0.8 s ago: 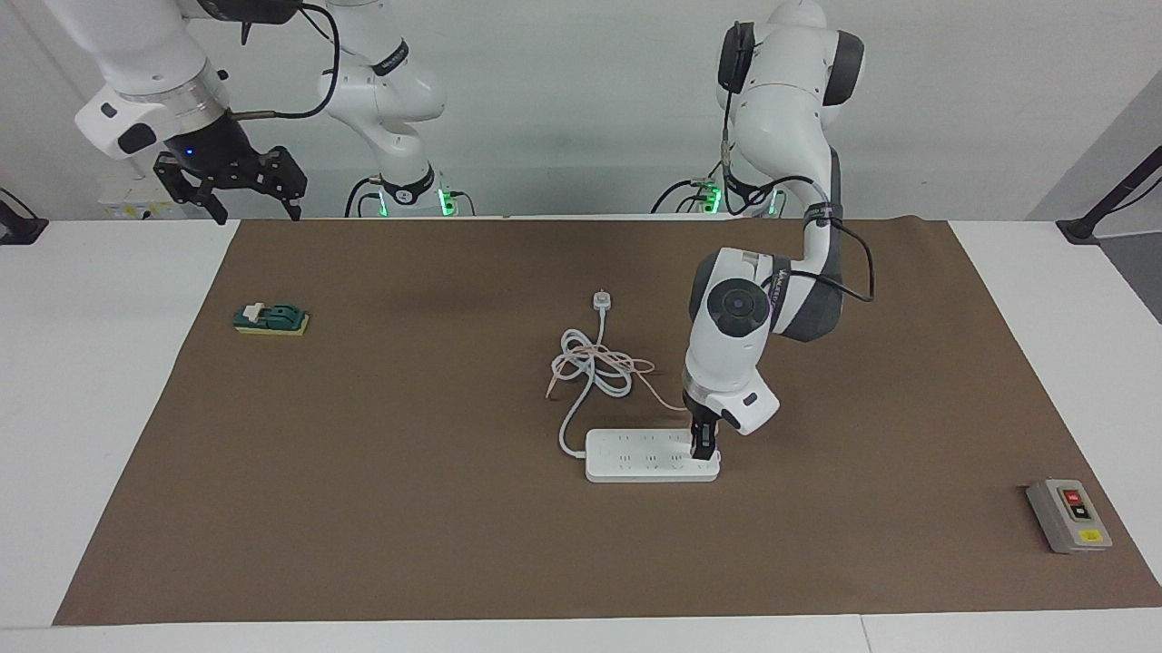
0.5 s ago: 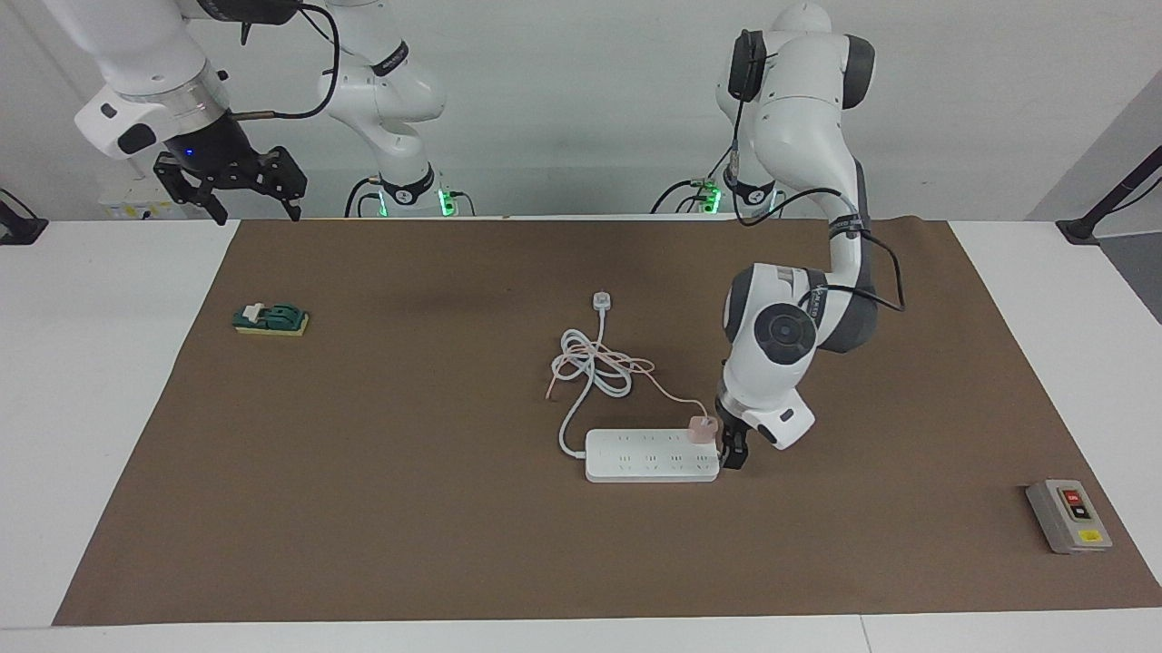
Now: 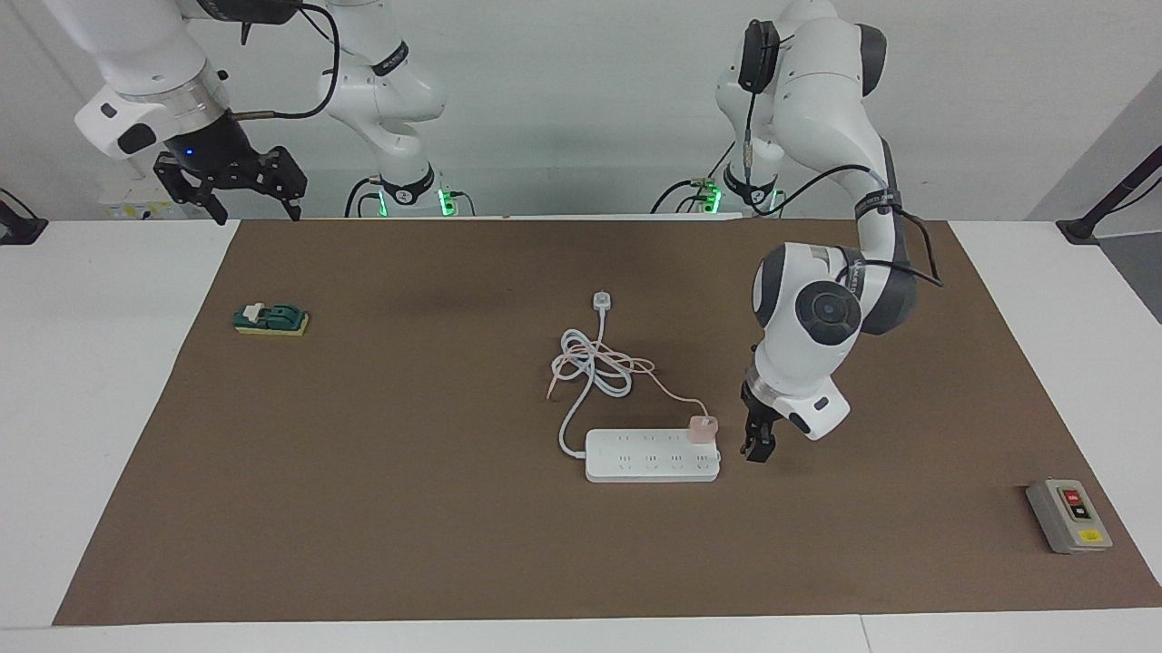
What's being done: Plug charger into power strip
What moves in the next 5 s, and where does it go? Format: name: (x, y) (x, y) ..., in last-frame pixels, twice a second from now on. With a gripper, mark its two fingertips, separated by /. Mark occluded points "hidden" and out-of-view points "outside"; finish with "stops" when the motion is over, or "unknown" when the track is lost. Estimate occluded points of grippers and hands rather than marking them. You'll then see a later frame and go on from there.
robot's left gripper: (749, 450)/(748, 400) (806, 413)/(815, 365) (873, 352)/(905, 318) (938, 286)/(984, 268) (936, 244)/(981, 233) (912, 245)/(960, 237) (888, 256)/(944, 254) (892, 268)/(946, 265) stops

